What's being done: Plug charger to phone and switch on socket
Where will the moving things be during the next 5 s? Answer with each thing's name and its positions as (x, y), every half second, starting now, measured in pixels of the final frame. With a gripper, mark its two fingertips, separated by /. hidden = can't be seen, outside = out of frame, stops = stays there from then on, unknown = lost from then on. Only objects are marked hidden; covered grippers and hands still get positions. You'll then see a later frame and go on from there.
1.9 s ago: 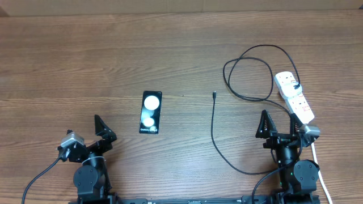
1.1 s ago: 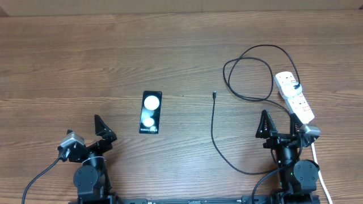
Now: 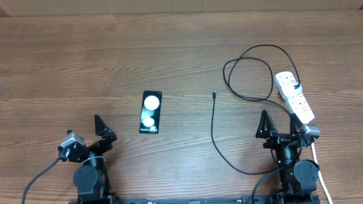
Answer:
robot's left gripper: (71, 131)/(96, 116) (71, 131)/(96, 116) (71, 131)/(96, 116) (78, 128)/(104, 116) (87, 135)/(116, 128) (90, 119)/(121, 114) (106, 94)/(140, 94) (129, 98)/(158, 100) (135, 108)/(161, 109) (136, 111)/(161, 113) (136, 116)/(162, 117)

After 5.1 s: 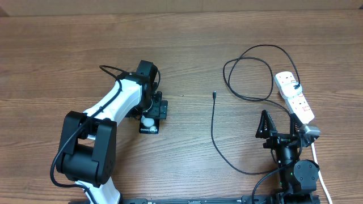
black Galaxy phone: (150, 112) (150, 112) (150, 112) (150, 112) (160, 116) (175, 118) (188, 113) (202, 99) (203, 90) (198, 88) (193, 85)
robot's left gripper: (137, 115)/(162, 116) (138, 117)/(163, 117) (138, 116)/(163, 117) (141, 116)/(159, 116) (152, 119)/(169, 119) (168, 123)/(183, 120) (184, 118)/(196, 115) (201, 102)/(207, 98) (203, 98)/(208, 88) (193, 94)/(197, 79) (191, 93)/(195, 77)

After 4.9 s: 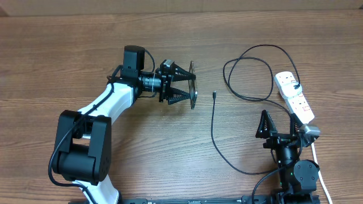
robot's right gripper: (265, 111)/(291, 114) (256, 114)/(279, 113) (227, 144)/(235, 132) (240, 137)/(260, 133) (230, 133)/(250, 130) (218, 112)/(239, 105) (188, 107)/(217, 99) (186, 94)/(209, 91) (190, 94)/(203, 92) (193, 94)/(199, 93) (197, 92)/(197, 92)

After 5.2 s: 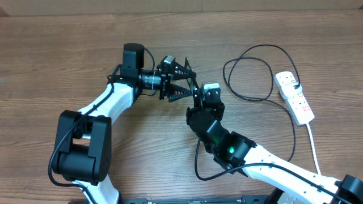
black Galaxy phone: (192, 82) (197, 82) (215, 83) (215, 89) (193, 91) (175, 93) (170, 112) (168, 113) (167, 113) (163, 114) (162, 117)
robot's left gripper: (193, 91)/(196, 76) (193, 87)/(197, 67) (169, 72)/(172, 56) (127, 113)/(140, 100) (139, 127)/(139, 116) (165, 120)/(166, 103) (165, 113)/(165, 104) (164, 110)/(164, 103) (166, 108)/(166, 108) (162, 108)/(162, 108) (162, 117)/(162, 116)
robot's right gripper: (197, 92)/(197, 92) (199, 90)/(199, 90) (224, 89)/(224, 89) (221, 95)/(222, 95) (204, 98)/(204, 98) (184, 101)/(184, 101) (177, 118)/(177, 118) (176, 118)/(176, 118) (175, 118)/(175, 119) (176, 111)/(180, 127) (210, 90)/(230, 101)

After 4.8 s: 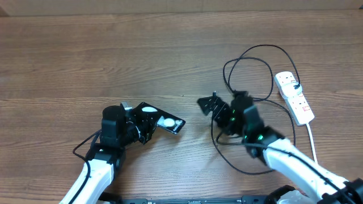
black Galaxy phone: (159, 118) (166, 116) (151, 109) (152, 110) (151, 107) (147, 91) (152, 89) (158, 92) (162, 93) stops
black charger cable: (254, 102) (254, 102) (254, 102) (254, 103) (254, 106) (248, 112) (245, 113) (243, 113) stops
robot's left gripper: (160, 114)/(160, 114) (167, 111)/(167, 111) (152, 105)/(152, 105) (153, 106)/(153, 105) (154, 106)/(155, 106) (149, 87)/(149, 87) (155, 83)/(155, 82) (162, 86)/(162, 86) (167, 89)/(167, 89) stops
robot's right gripper: (200, 101)/(216, 115) (214, 96)/(234, 100) (209, 106)/(225, 105) (214, 107)/(218, 107) (216, 110)/(216, 110) (201, 136)/(201, 136) (182, 145)/(182, 145) (180, 143)/(180, 143) (179, 140)/(179, 140) (175, 140)/(175, 140) (174, 141)/(174, 141)

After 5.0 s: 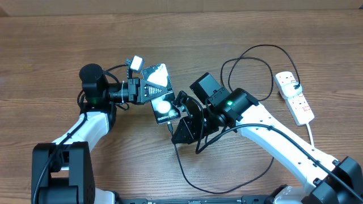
black Galaxy phone: (161, 93) (158, 91) (158, 92) (158, 92) (157, 92) (153, 91) (140, 87) (137, 86) (127, 85) (126, 84) (139, 85)
robot's left gripper: (167, 90)/(167, 90) (163, 87)/(163, 87) (163, 88)/(163, 88) (163, 89)/(163, 88) (163, 89)/(163, 89) (155, 86)/(155, 86) (145, 83)/(144, 82) (143, 82)/(143, 82) (131, 80)/(131, 80) (131, 80)/(131, 80) (142, 81)/(142, 81)
robot's right gripper: (174, 141)/(174, 141) (174, 140)/(174, 140) (173, 140)/(173, 140) (172, 139)/(172, 139) (171, 138)/(171, 138) (183, 140)/(183, 140) (195, 136)/(201, 134) (183, 131)/(204, 128) (190, 131)/(200, 130) (197, 138)/(197, 138) (184, 144)/(184, 144)

